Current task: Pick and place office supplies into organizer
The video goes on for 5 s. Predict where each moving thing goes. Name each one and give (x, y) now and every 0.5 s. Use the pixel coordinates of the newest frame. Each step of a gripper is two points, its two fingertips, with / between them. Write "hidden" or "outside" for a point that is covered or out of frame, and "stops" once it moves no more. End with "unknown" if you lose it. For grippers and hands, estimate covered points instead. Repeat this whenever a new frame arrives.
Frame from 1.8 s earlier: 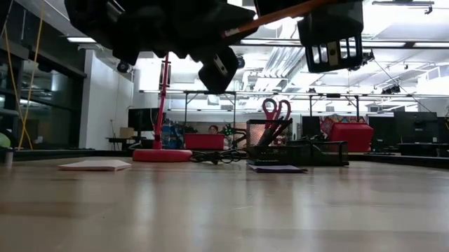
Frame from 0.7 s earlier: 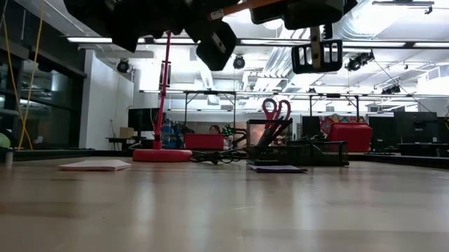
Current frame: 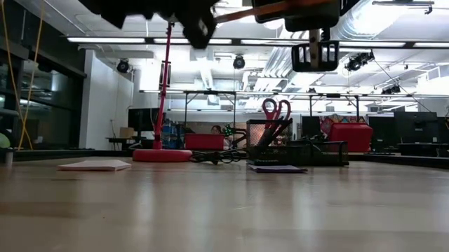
orange pencil: (277, 8) (279, 47) (277, 50) (269, 71) (255, 88) (252, 105) (253, 111) (250, 126) stops
robot's left gripper: outside (197, 16)/(195, 5) (176, 22)/(176, 12) (171, 24)/(173, 15) (173, 19)/(173, 9) (174, 14)/(174, 3) (174, 15)/(174, 4) (175, 15)/(174, 4) (174, 15)/(174, 5) (176, 27)/(176, 18) (184, 53)/(185, 44)
robot's right gripper: (289, 4)/(289, 4) (260, 50)/(260, 50) (269, 49)/(269, 49) (263, 67)/(263, 67) (250, 86)/(250, 86) (247, 100)/(247, 100) (248, 104)/(248, 105) (248, 102)/(251, 104) (250, 75)/(253, 78) (263, 65)/(265, 70) (303, 70)/(308, 78)

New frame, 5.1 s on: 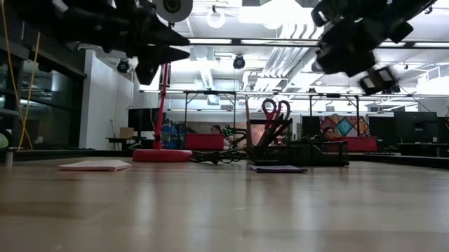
robot's left gripper: (190, 55)/(190, 45) (210, 49)/(210, 39) (210, 45)/(209, 34) (210, 43)/(209, 33) (210, 42)/(209, 32) (210, 42)/(209, 31) (210, 42)/(209, 31) (210, 43)/(209, 32) (210, 45)/(210, 34) stops
robot's right gripper: (319, 63)/(326, 72) outside outside outside outside outside outside outside outside outside outside

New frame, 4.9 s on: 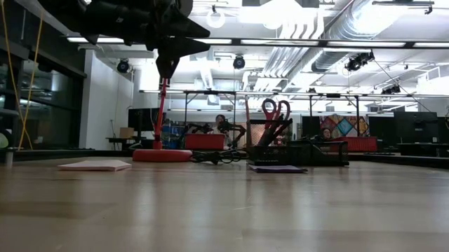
robot's left gripper: (210, 47)/(210, 37) (210, 47)/(210, 37) (210, 46)/(210, 36) (210, 47)/(210, 37) (206, 60)/(206, 50) (205, 62)/(205, 52) (205, 62)/(205, 52) (205, 60)/(205, 50) (205, 62)/(205, 52) stops
robot's right gripper: outside outside outside outside (425, 136)/(425, 136) (426, 140)/(439, 143) outside outside outside outside (436, 139)/(446, 143)

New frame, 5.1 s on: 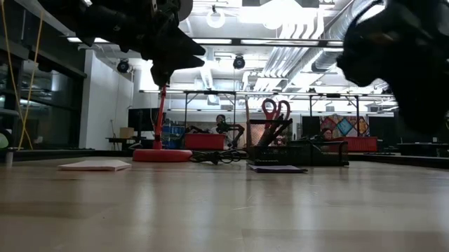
robot's left gripper: (205, 64)/(205, 55) (201, 54)/(199, 43) (192, 39)/(185, 26) (199, 45)/(193, 35) (204, 46)/(199, 37) (197, 39)/(190, 29) (193, 46)/(185, 35) stops
robot's right gripper: (416, 134)/(430, 140) (331, 85)/(346, 99) (320, 91)/(329, 94) (296, 35)/(310, 42) (308, 38)/(326, 43) (417, 112)/(419, 108) outside outside outside outside outside

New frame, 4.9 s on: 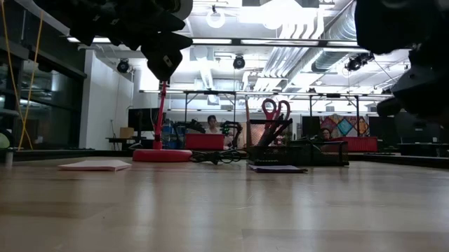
robot's right gripper: outside outside outside outside outside (393, 159)/(393, 159) outside outside outside outside outside

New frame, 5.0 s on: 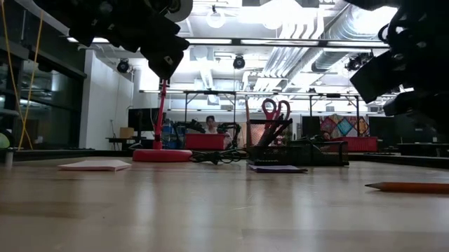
orange pencil: (445, 188) (412, 185) (379, 183) (325, 177) (323, 181) (331, 186) (333, 188) stops
robot's left gripper: (189, 47)/(181, 36) (189, 47)/(181, 36) (187, 46)/(179, 34) (184, 50)/(175, 39) (180, 51)/(170, 39) (179, 49)/(169, 37) (175, 35)/(163, 20) (174, 32)/(162, 18) (202, 32)/(197, 20) (205, 40)/(202, 28) (205, 44)/(204, 31)
robot's right gripper: outside outside (385, 190)/(385, 190) (319, 183)/(319, 183) (303, 178)/(308, 184) (314, 144)/(321, 151) (253, 59)/(263, 73) (302, 17)/(310, 42) (413, 76)/(404, 100) (416, 163)/(408, 164) (398, 199)/(395, 195)

